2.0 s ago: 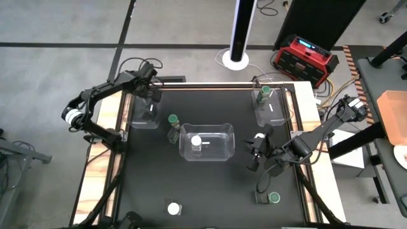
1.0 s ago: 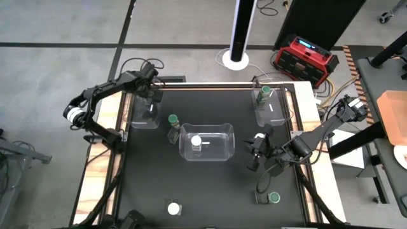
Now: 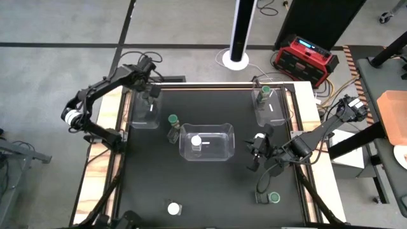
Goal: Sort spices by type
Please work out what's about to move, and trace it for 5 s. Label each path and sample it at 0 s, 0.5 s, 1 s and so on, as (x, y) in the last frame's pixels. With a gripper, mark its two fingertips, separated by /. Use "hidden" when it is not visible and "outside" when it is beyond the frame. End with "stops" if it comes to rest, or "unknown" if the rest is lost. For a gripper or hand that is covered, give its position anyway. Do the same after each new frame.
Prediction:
left gripper: (140, 99)/(153, 97) (155, 112)/(167, 103) (164, 155)/(172, 137) (164, 177)/(170, 159) (166, 198)/(170, 181) (169, 210)/(172, 192) (172, 214)/(174, 196) (174, 218)/(176, 200) (176, 216)/(177, 201) stops
right gripper: (245, 149)/(245, 141) (244, 149)/(244, 141) (241, 151)/(241, 144) (236, 174)/(237, 168) (235, 184)/(237, 180) (235, 185)/(237, 180) (234, 183)/(236, 179) stops

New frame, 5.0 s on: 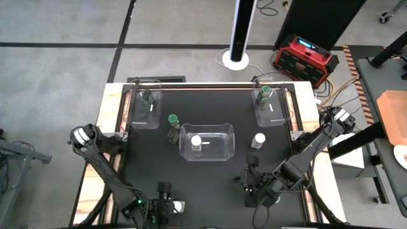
white-capped spice bottle: (177, 207) (190, 188) (205, 160) (211, 152) (218, 144) (220, 142) stops
left gripper: (178, 213)/(177, 201) (191, 195)/(186, 184) (204, 166)/(203, 155) (211, 157)/(211, 146) (218, 149)/(219, 138) (220, 146)/(222, 136) (221, 146)/(222, 135) (222, 148)/(224, 134) (222, 149)/(224, 133) (221, 149)/(223, 132) (203, 151)/(201, 135)
right gripper: (233, 181)/(235, 177) (235, 178)/(237, 174) (244, 164)/(245, 159) (248, 159)/(248, 154) (252, 154)/(252, 149) (252, 153)/(252, 148) (252, 153)/(252, 148) (252, 153)/(252, 148) (252, 153)/(252, 148) (252, 153)/(252, 148) (251, 162)/(254, 153)

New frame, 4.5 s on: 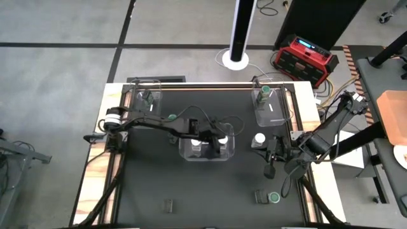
left gripper: (221, 149)/(223, 132) (203, 151)/(201, 135) (185, 153)/(178, 138) (167, 155)/(156, 141) stops
right gripper: (252, 153)/(252, 148) (251, 162)/(254, 153) (250, 170)/(255, 158) (249, 179)/(256, 163) (260, 195)/(266, 178) (264, 203)/(269, 186) (264, 205)/(269, 188) (264, 205)/(269, 189) (265, 205)/(270, 190) stops

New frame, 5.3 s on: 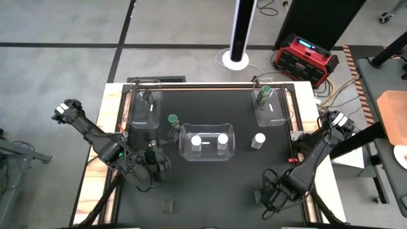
green-capped spice bottle: hidden hidden hidden hidden (263, 96) (268, 99) (272, 102) (269, 105) (267, 107) stops
right gripper: (268, 202)/(272, 190) (259, 179)/(265, 169) (252, 154)/(260, 146) (255, 121)/(265, 115) (258, 95)/(269, 92) (262, 99)/(273, 95) (266, 102)/(278, 99) (263, 105)/(275, 103) (261, 106)/(274, 103) (259, 106)/(273, 100) (257, 105)/(273, 98)

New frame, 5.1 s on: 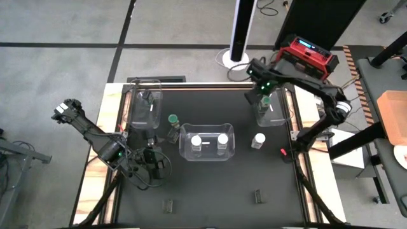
right gripper: (256, 105)/(273, 97) (255, 114)/(268, 105) (257, 117)/(269, 107) stops

